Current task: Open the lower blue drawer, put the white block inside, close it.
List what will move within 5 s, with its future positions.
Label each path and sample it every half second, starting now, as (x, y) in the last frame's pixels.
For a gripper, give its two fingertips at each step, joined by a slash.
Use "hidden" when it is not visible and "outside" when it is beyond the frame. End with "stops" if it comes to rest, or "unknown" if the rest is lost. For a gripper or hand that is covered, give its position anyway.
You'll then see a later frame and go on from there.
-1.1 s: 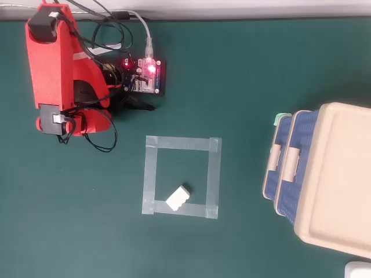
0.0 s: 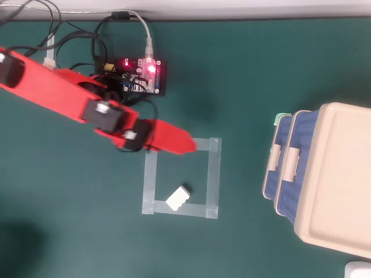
white block: (178, 198) (178, 198) (178, 198) (178, 198) (178, 198) (178, 198) (178, 198) (177, 196) (171, 190) (218, 195) (258, 154)
blue drawer with beige handle: (307, 166) (307, 166) (307, 166) (298, 164) (265, 157) stops
gripper: (169, 149)/(182, 149) (243, 146)/(251, 143) (279, 150)/(285, 147) (280, 155)/(282, 155) (228, 153)/(229, 154) (178, 159)/(185, 165) (169, 195)/(181, 206) (174, 192)/(187, 202) (172, 189)/(179, 194) (225, 195)/(233, 201) (255, 154)/(265, 158)

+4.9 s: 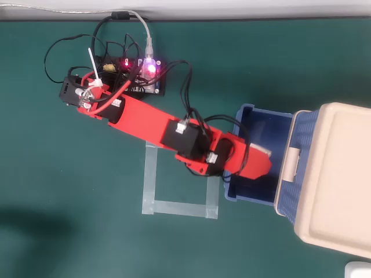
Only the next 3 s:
white block: (257, 157) (259, 141) (259, 141) hidden hidden hidden hidden
blue drawer with beige handle: (264, 157) (264, 157) (264, 157) (307, 166) stops
gripper: (255, 159)/(264, 162) (222, 144)/(240, 151) (197, 146)/(214, 151) (261, 154)/(278, 157) (163, 169)/(181, 175) (86, 136)/(102, 136) (92, 122)/(108, 122)

